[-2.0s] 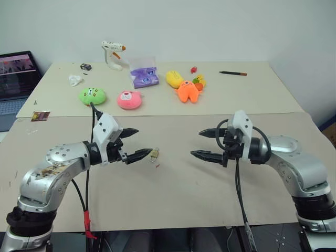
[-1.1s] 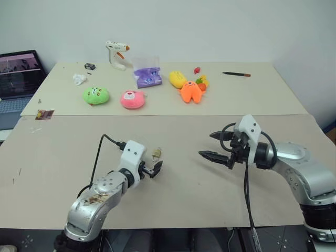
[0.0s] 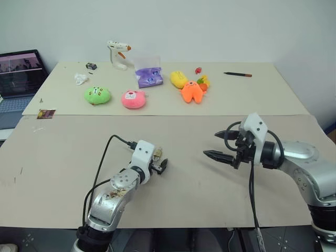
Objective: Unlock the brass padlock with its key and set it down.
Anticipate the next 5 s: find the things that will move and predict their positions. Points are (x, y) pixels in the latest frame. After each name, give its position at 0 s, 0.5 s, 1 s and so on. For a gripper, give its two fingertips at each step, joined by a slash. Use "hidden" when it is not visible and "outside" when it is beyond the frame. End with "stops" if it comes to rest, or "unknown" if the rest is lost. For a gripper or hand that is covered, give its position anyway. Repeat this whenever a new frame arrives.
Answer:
brass padlock: (156, 155) (153, 152) (142, 143) (149, 151) (152, 158) (158, 151) (161, 146) (165, 148) (166, 149) (166, 147) (165, 144)
small silver key: (159, 149) (159, 146) (149, 139) (158, 147) (161, 155) (167, 147) (172, 141) (176, 142) (177, 144) (177, 143) (177, 140)
left gripper: (151, 153)/(167, 159) (154, 149)/(159, 151) (148, 139)/(148, 142) (156, 148)/(155, 151) (159, 155)/(158, 158) (165, 148)/(165, 151) (169, 143)/(169, 146) (173, 144)/(173, 148) (174, 146)/(173, 149) (173, 144)/(173, 148) (173, 142)/(172, 145)
right gripper: (214, 135)/(203, 152) (212, 135)/(201, 152) (207, 135)/(199, 154) (192, 136)/(187, 158) (187, 138)/(184, 160) (185, 135)/(183, 156) (184, 130)/(183, 149) (174, 141)/(174, 153) (175, 142)/(175, 152) (177, 140)/(177, 148) (177, 140)/(177, 143)

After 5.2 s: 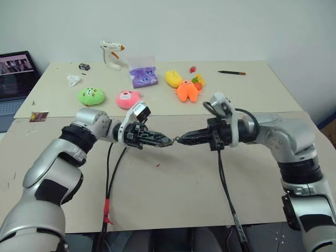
brass padlock: (165, 143) (164, 144) (165, 147) (167, 148) (166, 147) (165, 146) (165, 146) (166, 143) (168, 139) (170, 136) (171, 134)
small silver key: (177, 139) (176, 139) (177, 143) (178, 145) (177, 144) (176, 144) (176, 143) (177, 141) (180, 136) (182, 135) (183, 133)
left gripper: (173, 141)/(172, 144) (172, 142)/(172, 144) (173, 145)/(172, 148) (175, 146)/(174, 149) (174, 145)/(173, 148) (173, 144)/(172, 147) (174, 129)/(175, 134) (172, 117)/(175, 124) (165, 130)/(168, 139) (168, 137)/(170, 142) (171, 143)/(172, 145)
right gripper: (177, 139)/(177, 141) (177, 139)/(178, 145) (179, 141)/(180, 151) (174, 140)/(175, 151) (170, 140)/(170, 150) (169, 141)/(168, 148) (168, 142)/(168, 148) (169, 139)/(168, 144) (172, 134)/(171, 140) (174, 132)/(172, 138) (175, 130)/(174, 137)

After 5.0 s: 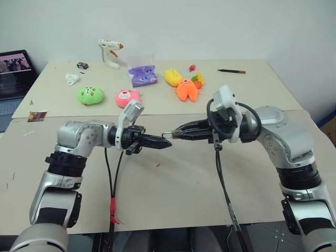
brass padlock: (171, 134) (171, 136) (170, 137) (171, 138) (173, 135) (175, 132) (181, 130) (186, 142) (178, 161) (172, 159) (174, 160)
small silver key: (183, 133) (183, 134) (182, 136) (183, 136) (185, 134) (187, 132) (193, 131) (198, 142) (188, 161) (180, 160) (183, 161)
left gripper: (171, 143)/(172, 145) (172, 137)/(172, 139) (173, 130)/(173, 132) (173, 133)/(173, 135) (173, 138)/(174, 141) (175, 138)/(176, 141) (169, 139)/(170, 143) (153, 134)/(158, 148) (149, 128)/(158, 153) (159, 131)/(170, 159) (158, 130)/(169, 158)
right gripper: (175, 130)/(174, 137) (174, 131)/(173, 137) (174, 133)/(173, 139) (175, 133)/(174, 139) (176, 131)/(176, 137) (178, 128)/(178, 134) (183, 127)/(183, 133) (189, 140)/(188, 145) (180, 158)/(179, 162) (177, 156)/(179, 158) (198, 149)/(199, 157)

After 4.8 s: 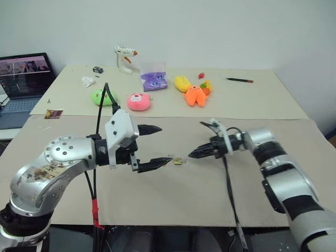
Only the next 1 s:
left gripper: (162, 130)/(173, 159) (151, 131)/(163, 156) (143, 125)/(156, 148)
right gripper: (188, 155)/(191, 157) (213, 141)/(211, 158) (207, 128)/(201, 150)

